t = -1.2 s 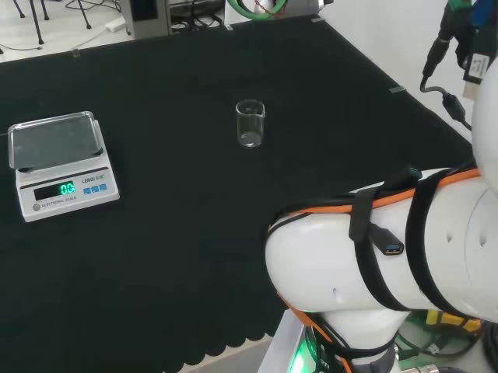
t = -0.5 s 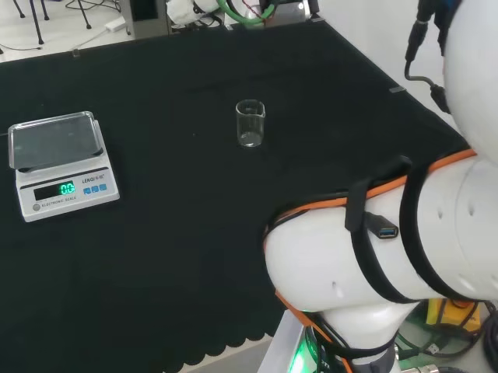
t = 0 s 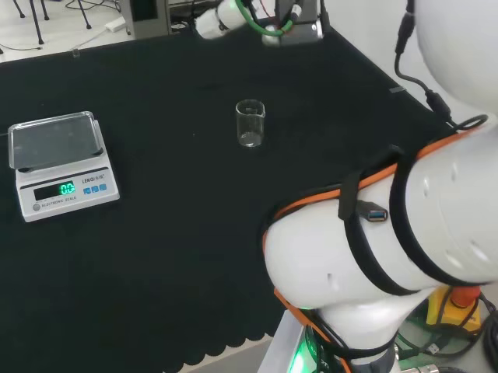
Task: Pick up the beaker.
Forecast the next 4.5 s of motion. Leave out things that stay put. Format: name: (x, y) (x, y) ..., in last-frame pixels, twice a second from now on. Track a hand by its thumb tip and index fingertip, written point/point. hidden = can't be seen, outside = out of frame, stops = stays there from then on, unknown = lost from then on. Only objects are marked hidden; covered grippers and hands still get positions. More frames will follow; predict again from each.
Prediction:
clear glass beaker: (251, 124) (251, 124) (251, 124) (251, 124) (251, 124) (250, 124) (249, 125) (249, 124) (242, 108) (226, 74)
robot hand: (199, 27)/(244, 2) (228, 64)/(260, 19) (233, 89)/(256, 38) (224, 103)/(244, 55) (227, 113)/(246, 69) (234, 126)/(252, 87) (236, 130)/(251, 99) (235, 129)/(250, 106) (227, 112)/(245, 90) (212, 79)/(231, 54)

